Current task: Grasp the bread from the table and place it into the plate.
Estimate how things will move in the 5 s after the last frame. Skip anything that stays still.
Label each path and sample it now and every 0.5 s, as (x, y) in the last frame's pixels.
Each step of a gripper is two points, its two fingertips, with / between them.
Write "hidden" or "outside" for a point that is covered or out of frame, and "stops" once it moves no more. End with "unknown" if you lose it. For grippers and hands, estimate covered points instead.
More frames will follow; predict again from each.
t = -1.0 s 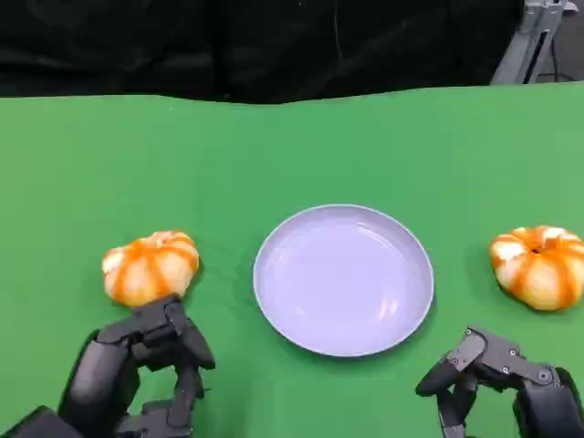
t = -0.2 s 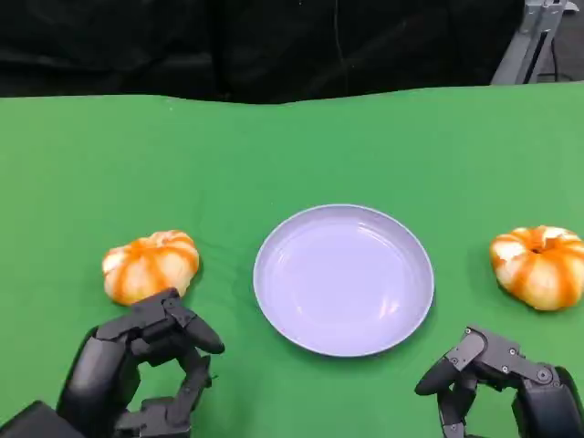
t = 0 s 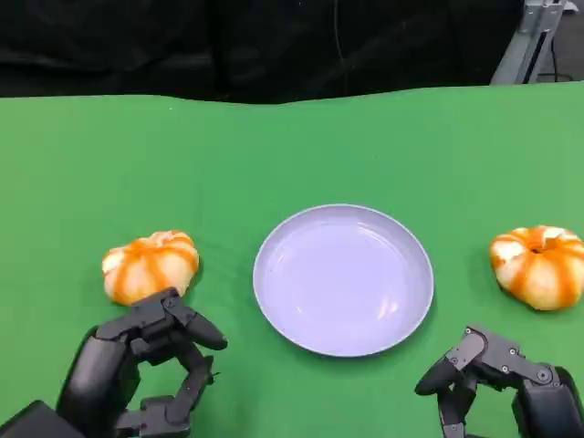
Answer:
orange-striped bread roll: (151, 267) (151, 267) (151, 267) (151, 267) (151, 267) (151, 267) (153, 266) (176, 257) (212, 235) (306, 236) (350, 256)
left gripper: (210, 358)/(225, 345) (208, 354)/(212, 245) (191, 318)/(197, 201) (185, 304)/(188, 196) (183, 303)/(185, 200) (182, 299)/(186, 207) (180, 288)/(189, 237) (209, 279)/(219, 242) (237, 257)/(255, 213) (331, 260)/(349, 226) (336, 292)/(400, 232)
right gripper: (443, 390)/(416, 391) (442, 388)/(415, 390) (440, 386)/(412, 387) (436, 386)/(408, 388) (436, 387)/(407, 390) (435, 389)/(407, 391) stops

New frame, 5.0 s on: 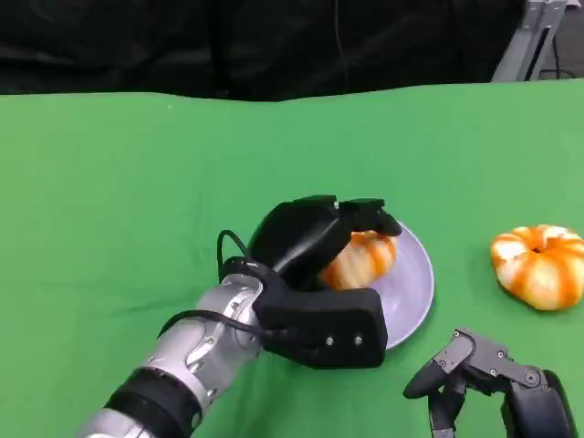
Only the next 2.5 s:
orange-striped bread roll: (350, 256) (344, 280) (342, 285) stops
left gripper: (336, 292)/(400, 232) (334, 294)/(388, 203) (316, 297)/(339, 197) (255, 313)/(273, 254) (221, 329)/(247, 295) (196, 345)/(232, 328)

